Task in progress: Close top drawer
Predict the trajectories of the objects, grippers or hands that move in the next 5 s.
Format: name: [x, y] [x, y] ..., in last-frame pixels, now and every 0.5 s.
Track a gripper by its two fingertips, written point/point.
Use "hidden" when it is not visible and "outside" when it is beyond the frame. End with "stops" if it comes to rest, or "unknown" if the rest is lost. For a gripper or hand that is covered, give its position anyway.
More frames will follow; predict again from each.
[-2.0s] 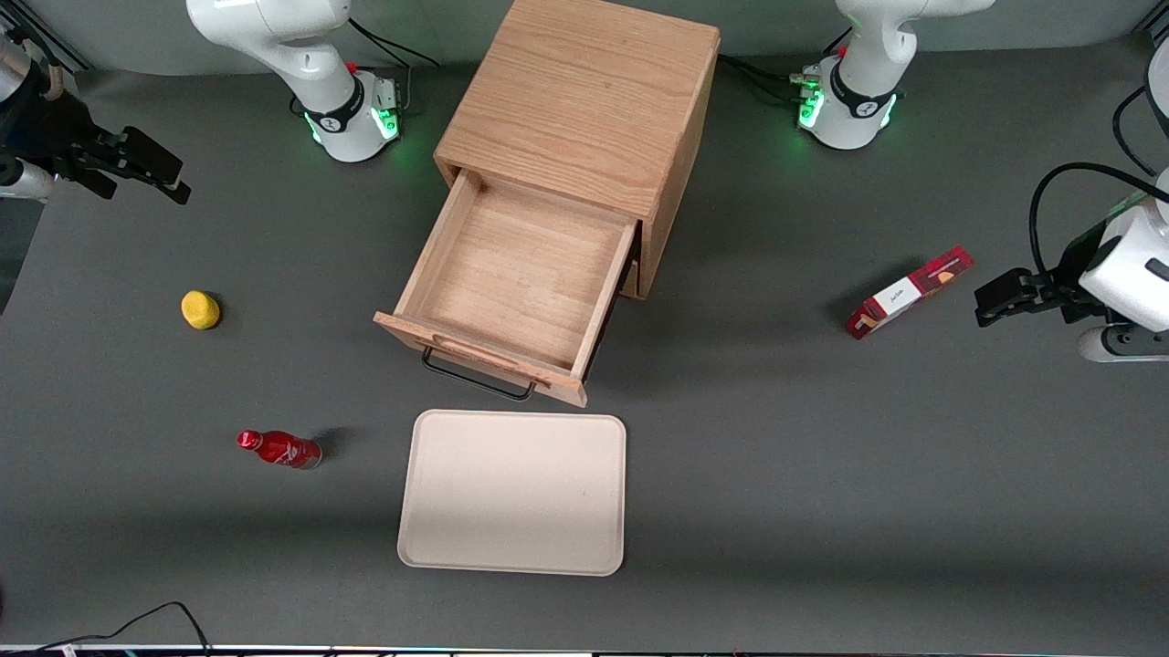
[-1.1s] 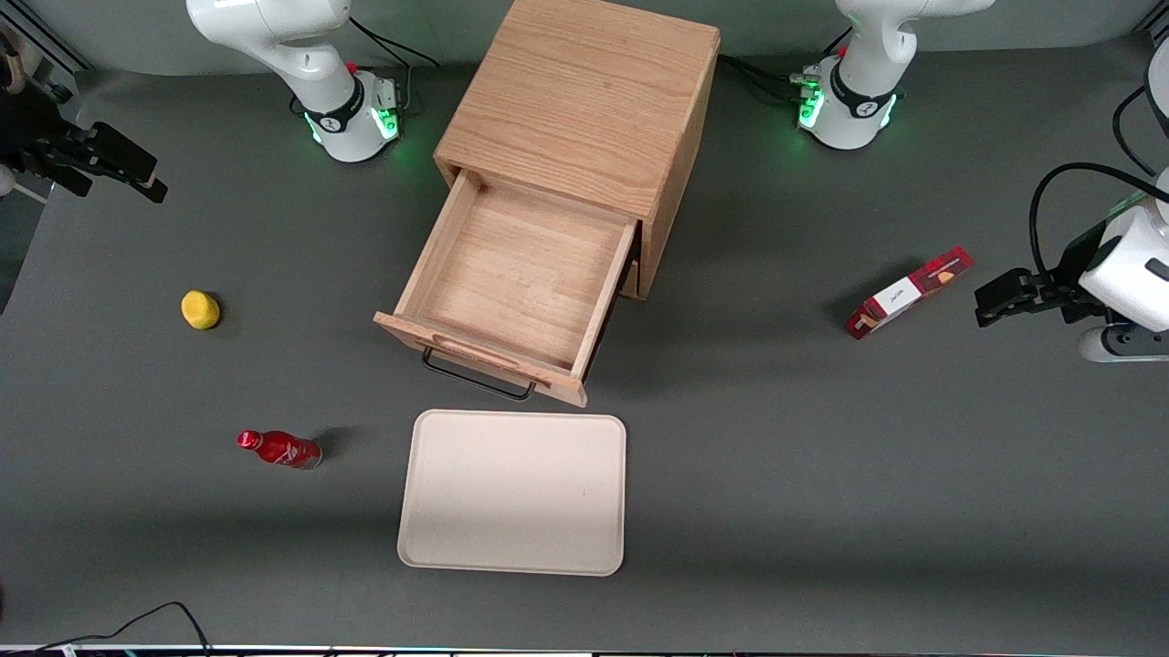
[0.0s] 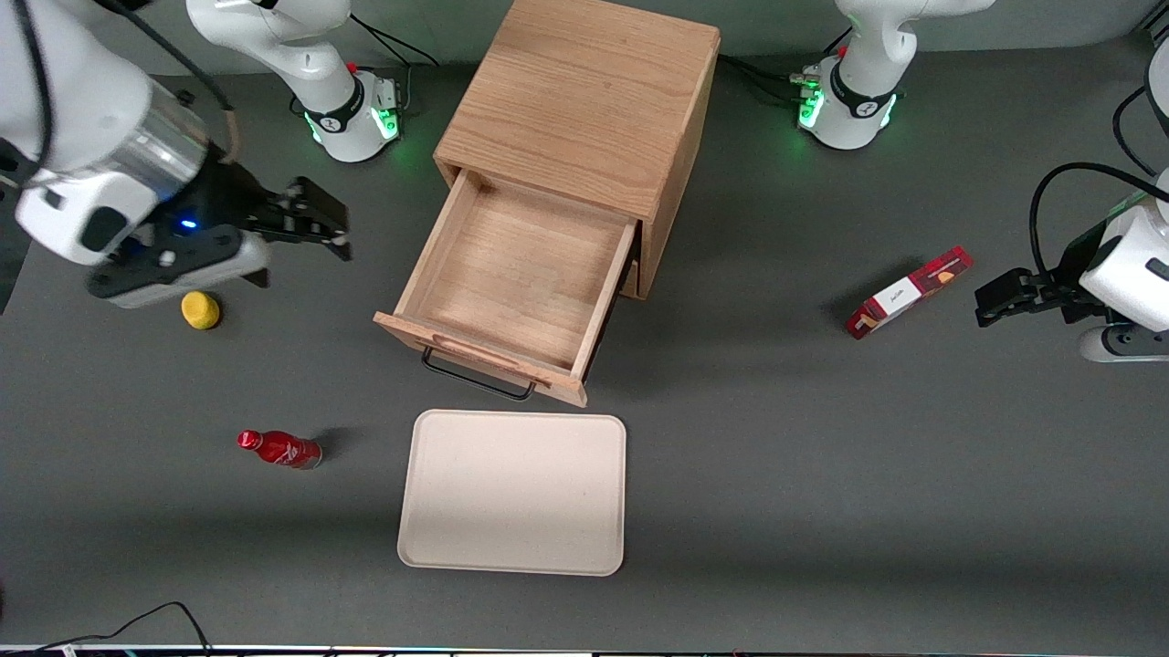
wooden top drawer: [511, 287] [511, 287] [511, 287] [511, 287] [511, 287] [511, 287] [511, 287] [511, 287] [512, 286] [520, 268] [534, 232]
gripper: [272, 280]/[347, 256] [337, 336]/[397, 285] [354, 359]/[396, 296] [390, 388]/[420, 331] [418, 401]/[444, 349] [421, 409]/[448, 356] [433, 421]/[461, 369] [440, 423]/[468, 372] [445, 421]/[473, 370] [460, 405]/[487, 354] [484, 366]/[509, 313]

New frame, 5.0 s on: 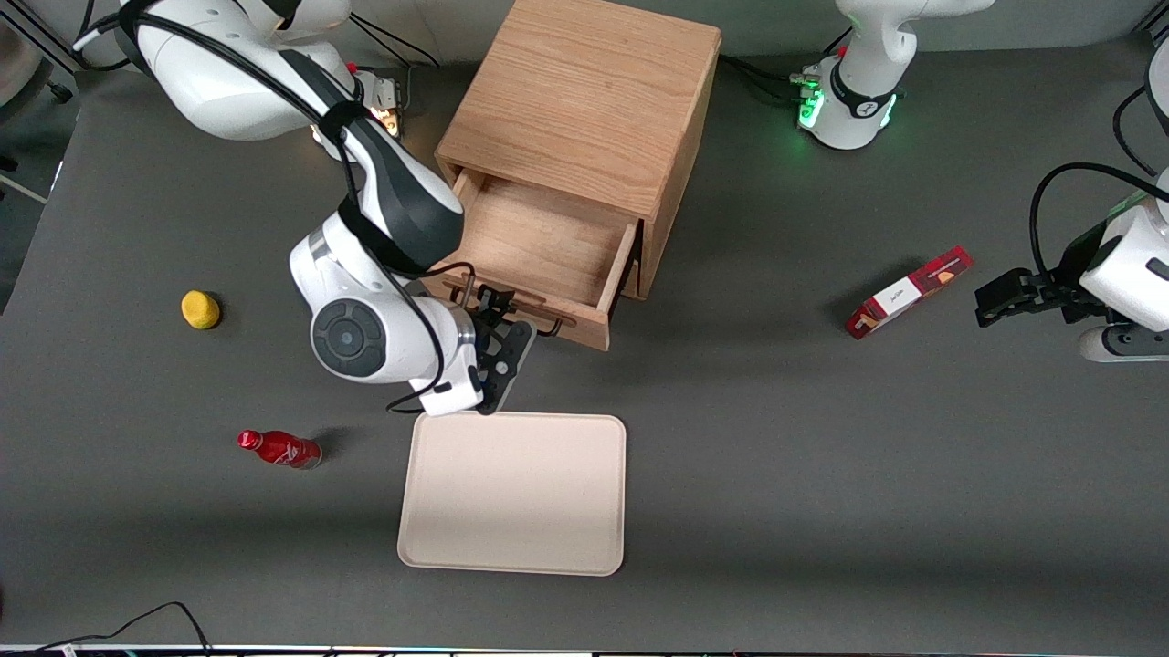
wooden top drawer: [535, 228] [544, 204] [553, 181] [562, 159] [567, 144] [570, 135] stops
gripper: [485, 363]/[510, 311] [486, 336]/[510, 285] [492, 314]/[516, 262] [503, 295]/[525, 244] [519, 278]/[539, 226] [521, 271]/[543, 220] [517, 270]/[540, 219] [511, 264]/[535, 210] [484, 208]/[525, 155] [266, 92]/[348, 79] [71, 96]/[147, 105]

